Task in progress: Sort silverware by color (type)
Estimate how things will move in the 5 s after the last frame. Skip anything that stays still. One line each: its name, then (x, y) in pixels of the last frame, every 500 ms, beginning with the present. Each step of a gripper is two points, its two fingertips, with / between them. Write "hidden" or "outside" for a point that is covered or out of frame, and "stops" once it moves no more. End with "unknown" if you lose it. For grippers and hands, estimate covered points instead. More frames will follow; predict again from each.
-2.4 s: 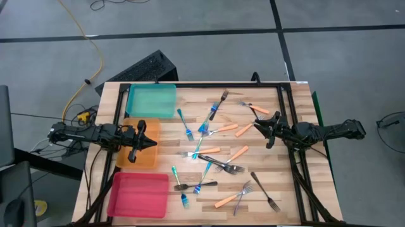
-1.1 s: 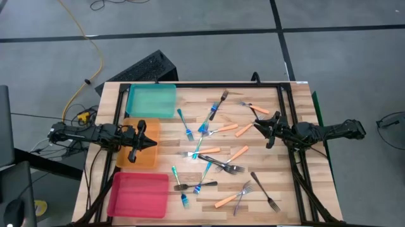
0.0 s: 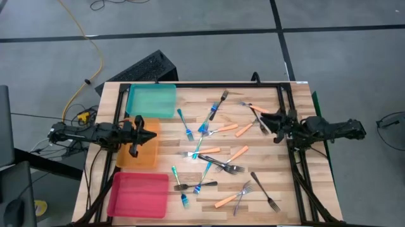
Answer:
robot's left gripper: (157, 135)/(157, 135) (156, 127)/(156, 127) (153, 117)/(153, 117) (153, 117)/(153, 117) (153, 117)/(153, 117) (152, 116)/(152, 116) (151, 115)/(151, 115) (150, 117)/(150, 121) (152, 113)/(152, 120) (156, 111)/(158, 118) (156, 112)/(158, 119)
robot's right gripper: (260, 118)/(261, 114) (258, 112)/(260, 107) (241, 120)/(242, 111) (238, 123)/(239, 114) (236, 126)/(237, 117) (232, 132)/(233, 124) (232, 132)/(232, 124) (232, 137)/(231, 128) (229, 134)/(228, 126) stops

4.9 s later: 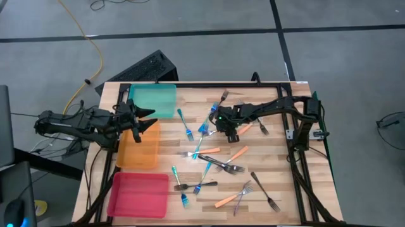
fork with wooden handle: (221, 129) (220, 129) (214, 120) (196, 125) (176, 134) (157, 142) (147, 145) (146, 146) (146, 146) (146, 145) (148, 137)
robot's left gripper: (156, 112)/(158, 119) (156, 112)/(158, 119) (156, 111)/(158, 119) (151, 102)/(155, 108) (145, 94)/(150, 99) (137, 90)/(142, 96) (136, 90)/(140, 95) (136, 90)/(141, 96) (136, 91)/(141, 96) stops
robot's right gripper: (226, 133)/(224, 126) (227, 130)/(227, 127) (223, 123)/(223, 120) (195, 125)/(195, 122) (173, 135)/(173, 132) (155, 143)/(154, 140) (144, 145)/(143, 142) (147, 147)/(146, 144) (147, 146)/(146, 143) (148, 144)/(146, 141) (144, 139)/(143, 136)

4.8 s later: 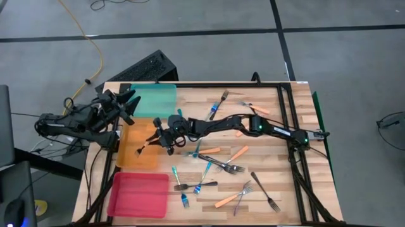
fork with wooden handle: (146, 144) (149, 129) (152, 113) (160, 76) (148, 100) (146, 105) (146, 105) (147, 106) (143, 117) (144, 133) (140, 135)
robot's left gripper: (137, 92)/(142, 97) (140, 95)/(144, 102) (142, 99)/(147, 106) (143, 98)/(148, 105) (145, 98)/(149, 106) (147, 100)/(151, 108) (149, 104)/(150, 105) (148, 103)/(149, 104) (153, 114)/(154, 115) (148, 130)/(149, 130) (139, 130)/(140, 130)
robot's right gripper: (148, 143)/(147, 140) (143, 137)/(142, 134) (155, 113)/(154, 110) (164, 82)/(164, 80) (151, 101)/(150, 98) (148, 108)/(147, 105) (149, 108)/(148, 103) (166, 97)/(165, 89) (203, 67)/(203, 58) (220, 55)/(222, 47) (221, 62)/(222, 54)

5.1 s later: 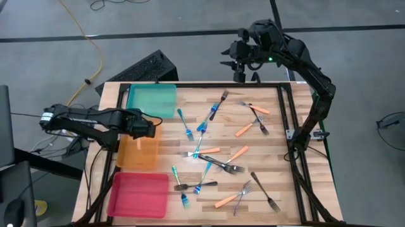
fork with wooden handle: (139, 134) (142, 139) (142, 143) (144, 144) (146, 144) (148, 145) (146, 148) stops
robot's left gripper: (140, 130)/(141, 130) (143, 137)/(144, 137) (144, 141)/(145, 141) (145, 142)/(146, 142) (147, 141)/(149, 142) (148, 140)/(151, 140) (152, 136)/(156, 137) (173, 114)/(175, 118) (183, 122)/(184, 128) (186, 135)/(186, 141) (187, 138)/(187, 144)
robot's right gripper: (221, 63)/(222, 55) (221, 64)/(222, 56) (221, 65)/(222, 56) (221, 65)/(222, 56) (222, 65)/(223, 57) (222, 65)/(223, 57) (223, 64)/(224, 55) (232, 68)/(233, 60) (224, 112)/(223, 106) (204, 134)/(201, 129) (199, 140)/(195, 136)

